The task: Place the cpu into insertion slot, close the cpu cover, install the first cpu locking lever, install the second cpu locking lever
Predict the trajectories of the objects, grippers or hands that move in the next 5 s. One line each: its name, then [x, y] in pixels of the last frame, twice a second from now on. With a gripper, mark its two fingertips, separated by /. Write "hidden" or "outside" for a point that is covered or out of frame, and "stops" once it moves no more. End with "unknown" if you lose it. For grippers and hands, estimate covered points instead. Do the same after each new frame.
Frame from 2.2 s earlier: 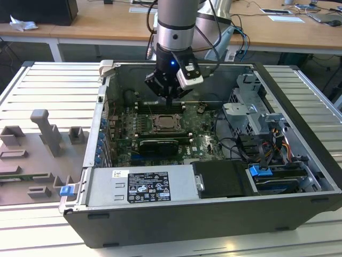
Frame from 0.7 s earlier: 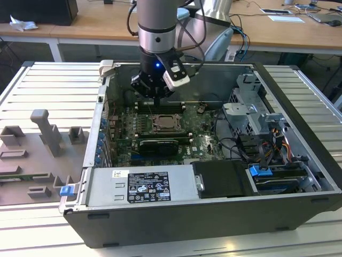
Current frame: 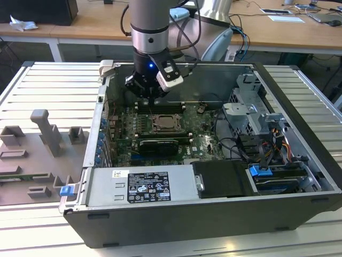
metal cpu locking lever: [150, 109] [150, 109] [150, 109] [150, 109] [150, 109] [150, 109] [150, 109] [152, 109] [155, 108] [161, 109] [164, 110]
gripper: [151, 108]/[151, 108] [148, 108]/[148, 108] [146, 108]/[145, 108] [143, 108]/[142, 108] [141, 106]/[141, 106] [141, 104]/[141, 104] [143, 104]/[143, 104] [148, 104]/[148, 104] [153, 104]/[153, 104] [160, 104]/[160, 104] [164, 104]/[164, 104]

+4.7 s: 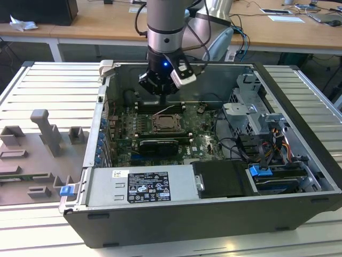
gripper: [163, 105]/[162, 105] [164, 105]/[164, 105] [164, 106]/[163, 106] [165, 107]/[165, 107] [167, 107]/[167, 107] [168, 108]/[168, 108] [170, 109]/[170, 109] [170, 111]/[170, 111] stops

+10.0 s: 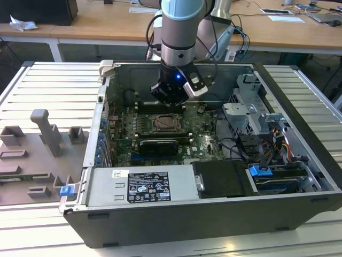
gripper: [172, 112]/[172, 112] [172, 113]/[172, 113] [172, 114]/[172, 114] [172, 112]/[172, 112] [173, 106]/[173, 106] [174, 112]/[173, 112] [173, 116]/[173, 116] [174, 123]/[174, 123] [168, 126]/[168, 126] [161, 128]/[161, 128] [160, 131]/[160, 131]

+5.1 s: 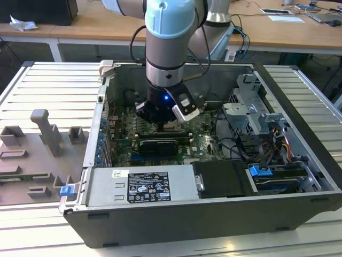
gripper: [160, 131]/[160, 131] [159, 131]/[159, 131] [157, 133]/[157, 133] [156, 134]/[156, 134] [155, 135]/[155, 135] [154, 135]/[154, 135] [153, 135]/[153, 135] [153, 134]/[153, 134] [153, 133]/[152, 133] stops

